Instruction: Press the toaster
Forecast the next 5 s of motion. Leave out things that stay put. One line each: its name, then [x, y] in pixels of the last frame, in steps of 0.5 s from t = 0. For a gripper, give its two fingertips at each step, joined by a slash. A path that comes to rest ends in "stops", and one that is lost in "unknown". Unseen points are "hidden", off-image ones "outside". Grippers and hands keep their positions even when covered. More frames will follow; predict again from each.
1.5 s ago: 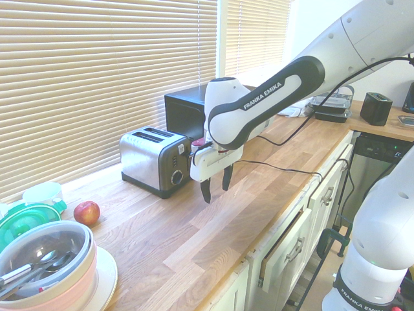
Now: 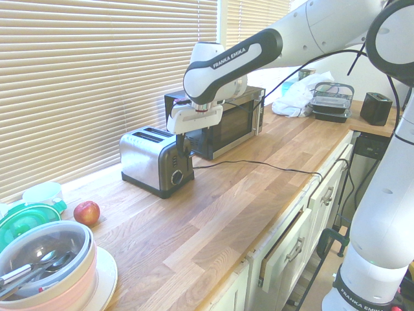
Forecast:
robot gripper: [181, 155]/[204, 148] [179, 149]/[200, 144] [177, 144]/[196, 139] [182, 149]/[194, 145] [186, 154]/[192, 152] [189, 154]/[191, 153] [190, 153]/[192, 152] [190, 149]/[193, 148] [190, 148]/[192, 147] [192, 152]/[194, 150] [190, 152]/[193, 151]

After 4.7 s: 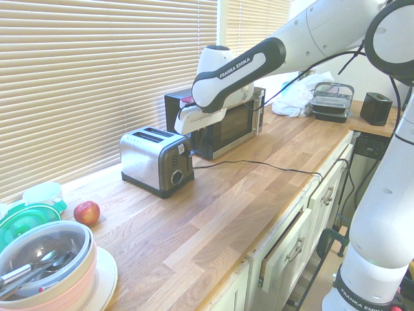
black toaster lever: [190, 154] [190, 154] [190, 157] [190, 162] [190, 164] stops
robot gripper: [193, 153]/[195, 152] [190, 153]/[193, 151] [189, 157]/[192, 155] [188, 163]/[190, 161] [188, 165]/[191, 163] [187, 167]/[190, 166] [187, 168]/[190, 167] [187, 168]/[190, 167] [194, 166]/[196, 165] [219, 166]/[222, 165] [223, 166]/[226, 165]

